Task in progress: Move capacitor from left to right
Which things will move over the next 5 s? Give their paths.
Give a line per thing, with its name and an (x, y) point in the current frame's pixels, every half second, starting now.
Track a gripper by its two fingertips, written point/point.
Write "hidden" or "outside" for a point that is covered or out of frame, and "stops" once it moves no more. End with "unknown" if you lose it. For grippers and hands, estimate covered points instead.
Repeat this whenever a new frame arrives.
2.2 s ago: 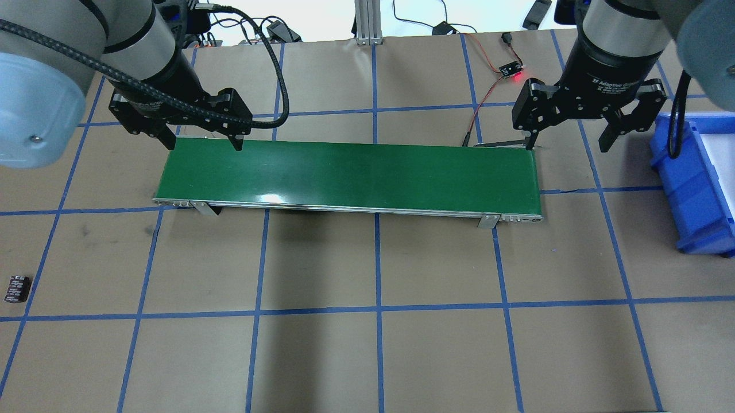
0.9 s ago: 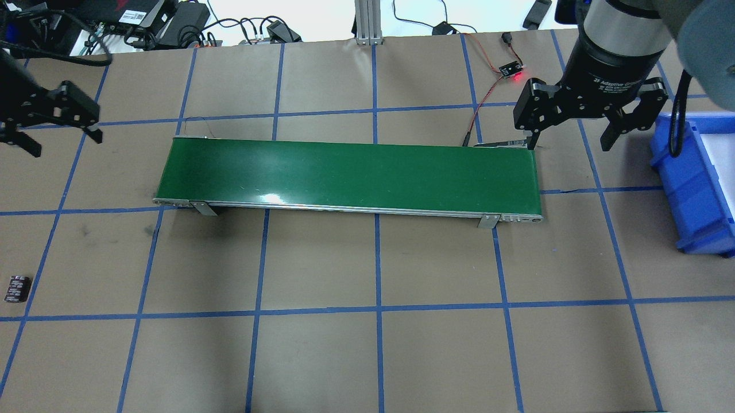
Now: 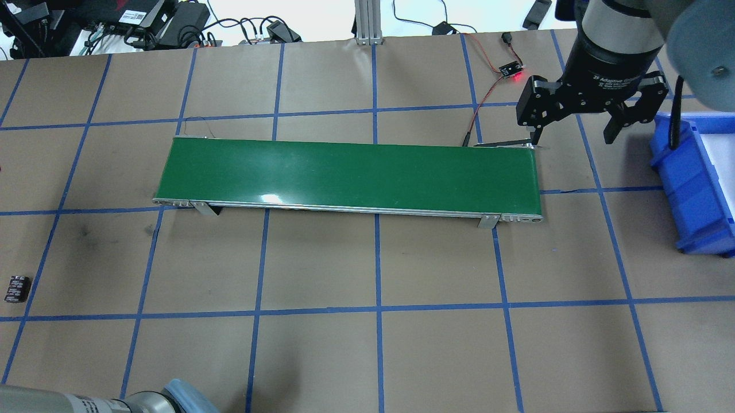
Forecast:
small black capacitor: (17, 288) (17, 288) (17, 288) (17, 288) (20, 288) (17, 284) (11, 232) (96, 175) (170, 151) (188, 158) (194, 159)
robot's left gripper: outside outside/(25, 261) outside/(34, 278) (4, 291)/(40, 283) (10, 293)/(45, 286) (18, 294)/(32, 291) (6, 238)/(22, 238) (87, 147)/(103, 150) (172, 152)/(186, 154) (184, 158)/(198, 159) (185, 157)/(202, 157)
robot's right gripper: (536, 137)/(604, 136) (506, 130)/(566, 126) (500, 133)/(559, 129) (499, 134)/(557, 130) stops

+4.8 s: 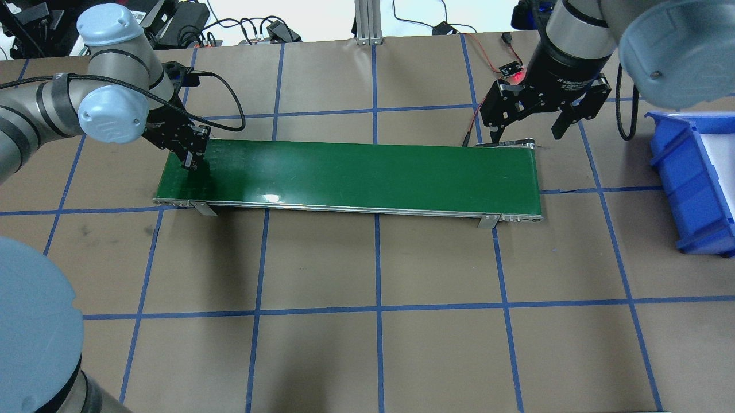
small black capacitor: (191, 158) (199, 159) (213, 160) (236, 161) (260, 161) (275, 162) (293, 163) (312, 163) (330, 164) (349, 164) (368, 165)
robot's left gripper: (186, 158)/(200, 159) (185, 153)/(216, 154) (182, 148)/(227, 151) (159, 142)/(214, 147) (174, 144)/(235, 146) (173, 142)/(235, 144) (174, 139)/(236, 141) (175, 137)/(237, 138) (176, 131)/(238, 133) stops
robot's right gripper: (496, 136)/(553, 133) (497, 137)/(554, 132) (496, 139)/(552, 135) (474, 141)/(524, 139) (479, 141)/(522, 139) (476, 153)/(515, 151) (474, 156)/(514, 155) (473, 160)/(512, 159) stops

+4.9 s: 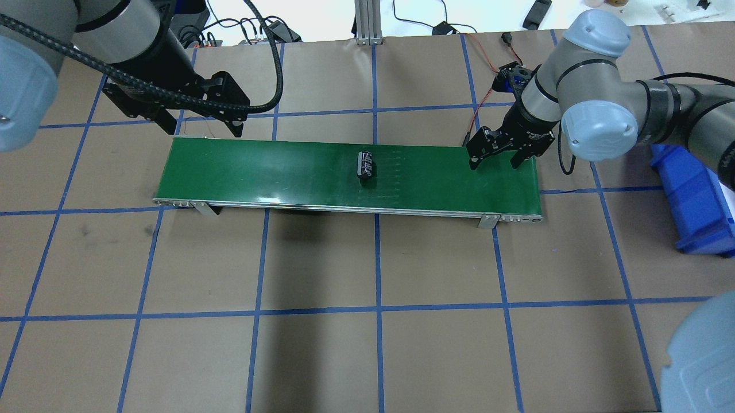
small black capacitor: (365, 165) (385, 165) (405, 166) (423, 166) (443, 168) (463, 169) (483, 172) (521, 153) (654, 133) (720, 146) (723, 160)
robot's right gripper: (472, 163)/(511, 162) (472, 163)/(509, 163) (471, 164)/(509, 166) (470, 163)/(508, 167) (458, 161)/(497, 168) (454, 162)/(492, 169) (465, 170)/(491, 172) (503, 155)/(519, 154) (636, 129)/(652, 123) (721, 143)/(734, 135) (719, 161)/(732, 152)

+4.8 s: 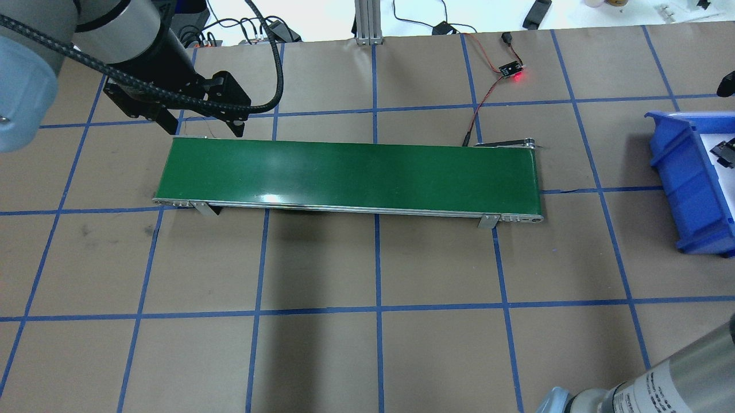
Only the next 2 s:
robot's right gripper: (723, 156)/outside (722, 161)/outside (695, 139)/outside (603, 148)/(659, 133) (520, 164)/(582, 152)

